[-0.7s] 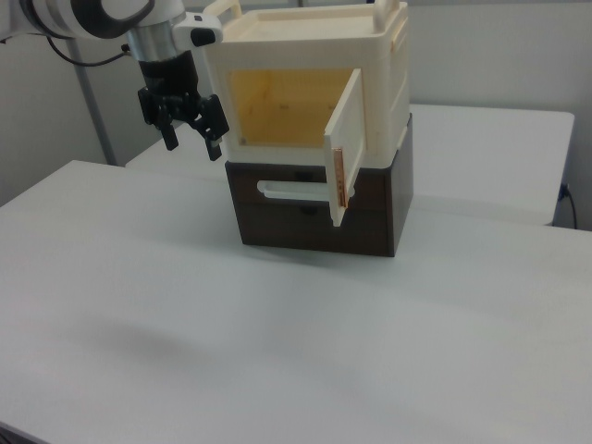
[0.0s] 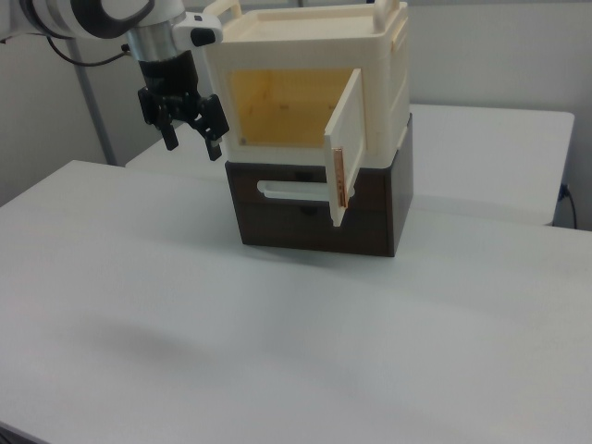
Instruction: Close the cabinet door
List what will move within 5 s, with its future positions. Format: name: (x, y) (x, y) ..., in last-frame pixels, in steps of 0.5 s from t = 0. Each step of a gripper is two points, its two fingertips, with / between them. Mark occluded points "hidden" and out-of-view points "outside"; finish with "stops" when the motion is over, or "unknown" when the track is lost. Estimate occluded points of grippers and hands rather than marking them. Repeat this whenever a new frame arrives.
cream cabinet door with copper handle: (345, 145) (345, 145) (345, 145) (345, 145) (345, 145) (345, 145) (344, 146) (338, 145) (311, 139) (300, 128) (296, 115)
gripper: (217, 158)/(177, 149) (217, 157)/(178, 148) (235, 139)/(219, 135) (290, 95)/(290, 95) (348, 96)/(348, 96) (395, 141)/(395, 141) (409, 178)/(409, 177) (384, 175)/(384, 175) (348, 161)/(348, 161) (316, 150)/(316, 150) (313, 119)/(313, 119)

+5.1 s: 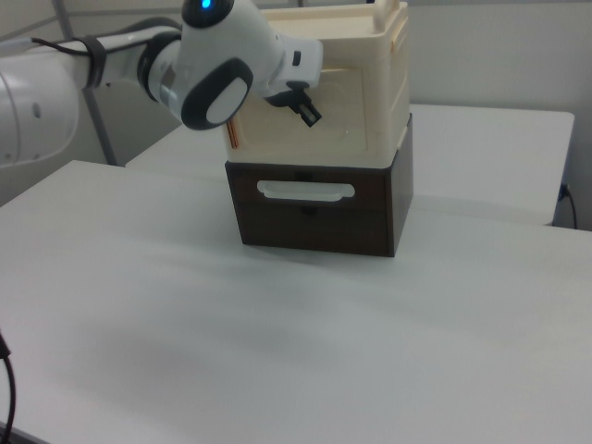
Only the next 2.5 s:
gripper: (315, 117)/(315, 117) (320, 119)/(320, 118) (309, 139)/(309, 139) (277, 173)/(276, 173) (222, 169)/(203, 161) (196, 160)/(153, 148)

